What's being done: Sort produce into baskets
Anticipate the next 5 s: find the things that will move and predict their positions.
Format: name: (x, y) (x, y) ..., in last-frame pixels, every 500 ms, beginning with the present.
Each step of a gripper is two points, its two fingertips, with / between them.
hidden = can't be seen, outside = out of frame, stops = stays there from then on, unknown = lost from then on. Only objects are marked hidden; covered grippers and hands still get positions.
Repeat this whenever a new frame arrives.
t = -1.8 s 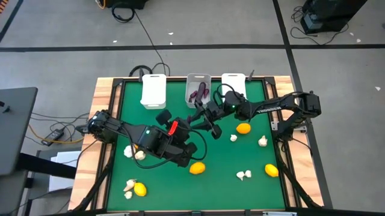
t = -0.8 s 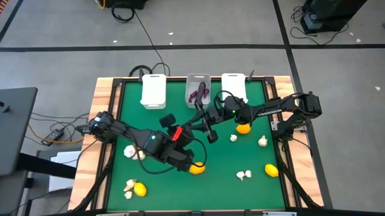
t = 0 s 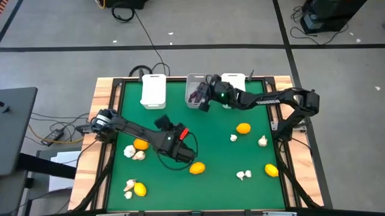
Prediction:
orange-yellow lemon: (141, 144) (141, 144) (141, 144) (141, 144) (141, 144) (141, 144) hidden (141, 144) hidden hidden (185, 128)
robot's left gripper: (173, 124)/(176, 129) (174, 130)/(177, 135) (157, 143)/(159, 149) (168, 142)/(170, 149) (154, 134)/(156, 140) (142, 136)/(144, 142) (143, 138)/(145, 147) (140, 136)/(144, 150) (139, 139)/(143, 148) (168, 125)/(173, 135) (182, 120)/(187, 131)
robot's right gripper: (197, 89)/(197, 88) (199, 90)/(201, 84) (196, 95)/(199, 86) (198, 103)/(197, 95) (200, 102)/(200, 93) (200, 103)/(200, 94) (200, 104)/(199, 96) (200, 105)/(199, 96) (200, 105)/(200, 96) (201, 124)/(199, 116) (195, 134)/(194, 123)

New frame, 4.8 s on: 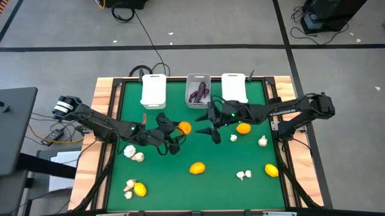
orange-yellow lemon: (184, 128) (188, 128) (191, 129) (200, 121) (212, 107) (224, 93) (230, 89) (233, 94) stops
robot's left gripper: (182, 123)/(187, 134) (184, 118)/(189, 129) (187, 122)/(191, 134) (193, 125)/(196, 137) (191, 124)/(196, 137) (186, 123)/(193, 138) (186, 124)/(192, 139) (169, 125)/(176, 139) (157, 157)/(157, 174) (147, 181)/(143, 199) (140, 179)/(135, 196)
robot's right gripper: (196, 131)/(195, 121) (194, 133)/(193, 121) (193, 133)/(192, 118) (195, 137)/(193, 123) (194, 130)/(195, 119) (217, 97)/(223, 90) (226, 93)/(234, 86) (223, 94)/(232, 85) (213, 111)/(219, 99) (208, 116)/(213, 104) (208, 117)/(213, 104)

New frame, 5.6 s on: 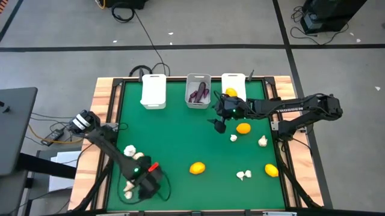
yellow lemon: hidden (185, 142) (197, 128) (198, 129) (199, 129) hidden hidden hidden (234, 101) stops
orange-yellow lemon: (197, 168) (197, 168) (197, 168) (197, 168) (197, 168) (197, 168) (197, 168) (198, 167) (198, 167) (201, 161) (210, 144)
robot's left gripper: (150, 175)/(150, 184) (182, 136)/(186, 146) (194, 122)/(199, 132) (196, 122)/(200, 132) (196, 126)/(201, 137) (194, 120)/(201, 135) (199, 130)/(204, 145) (199, 148)/(201, 164) (196, 162)/(197, 178) (199, 157)/(200, 166) (208, 135)/(211, 145)
robot's right gripper: (207, 121)/(211, 108) (200, 140)/(199, 127) (197, 138)/(198, 125) (197, 134)/(198, 125) (203, 127)/(205, 119) (219, 106)/(224, 100) (229, 95)/(237, 88) (223, 102)/(231, 93) (218, 113)/(224, 102) (218, 134)/(221, 122) (214, 146)/(212, 134)

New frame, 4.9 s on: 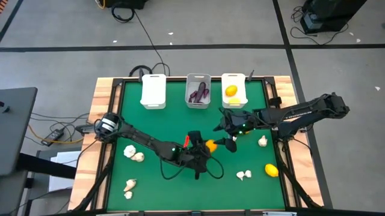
orange-yellow lemon: (210, 146) (212, 137) (216, 128) (220, 113) (225, 97) (229, 84) stops
orange-yellow lemon: (244, 128) (244, 128) (244, 128) (244, 128) (244, 128) (244, 128) (244, 128) hidden hidden hidden (230, 99)
robot's left gripper: (208, 140)/(210, 150) (210, 131)/(212, 140) (208, 130)/(212, 142) (206, 131)/(210, 144) (207, 131)/(210, 143) (218, 135)/(220, 149) (229, 126)/(230, 139) (229, 121)/(230, 134) (223, 114)/(225, 127) (205, 106)/(208, 118) (186, 96)/(191, 107)
robot's right gripper: (214, 144)/(213, 132) (211, 144)/(210, 133) (214, 132)/(216, 125) (230, 95)/(237, 90) (231, 91)/(240, 84) (230, 118)/(235, 108) (250, 136)/(255, 125) (243, 134)/(247, 122) (243, 132)/(248, 120) (239, 130)/(243, 121) (227, 104)/(234, 96)

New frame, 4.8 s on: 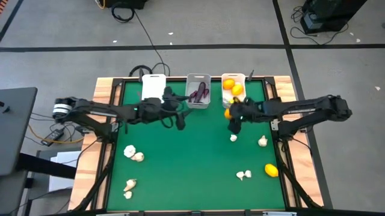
orange-yellow lemon: (231, 113) (230, 87) (229, 93) stops
robot's left gripper: (190, 97)/(195, 108) (186, 98)/(190, 109) (186, 98)/(190, 109) (186, 97)/(190, 109) (186, 97)/(190, 109) (186, 97)/(190, 109) (186, 97)/(190, 109) (186, 98)/(190, 109) (186, 98)/(190, 109) (182, 100)/(187, 111) (177, 104)/(182, 114)
robot's right gripper: (229, 119)/(234, 110) (229, 92)/(239, 85) (230, 104)/(240, 95) (246, 142)/(253, 132) (261, 166)/(269, 154) (270, 177)/(277, 163) (270, 177)/(274, 165) (260, 179)/(262, 171) (225, 133)/(230, 125) (226, 97)/(231, 91) (229, 90)/(238, 83)

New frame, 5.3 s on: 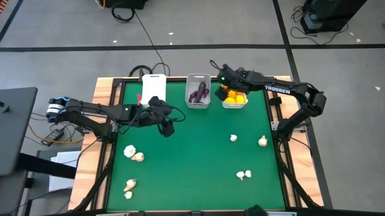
cream garlic bulb: (138, 157) (138, 157) (137, 157) (130, 160) stops
robot's left gripper: (173, 109)/(177, 119) (144, 128)/(150, 135) (139, 151)/(143, 159) (136, 154)/(140, 161) (135, 149)/(138, 154) (128, 146)/(132, 151) (122, 149)/(126, 153) (127, 150)/(128, 152) (141, 138)/(141, 140) (149, 112)/(150, 114) (143, 90)/(144, 91)
robot's right gripper: (222, 89)/(231, 79) (191, 101)/(193, 88) (192, 110)/(192, 96) (192, 110)/(192, 96) (192, 110)/(192, 96) (193, 111)/(193, 97) (193, 111)/(193, 97) (193, 111)/(193, 97) (199, 106)/(202, 93) (205, 117)/(208, 105) (207, 126)/(211, 114)

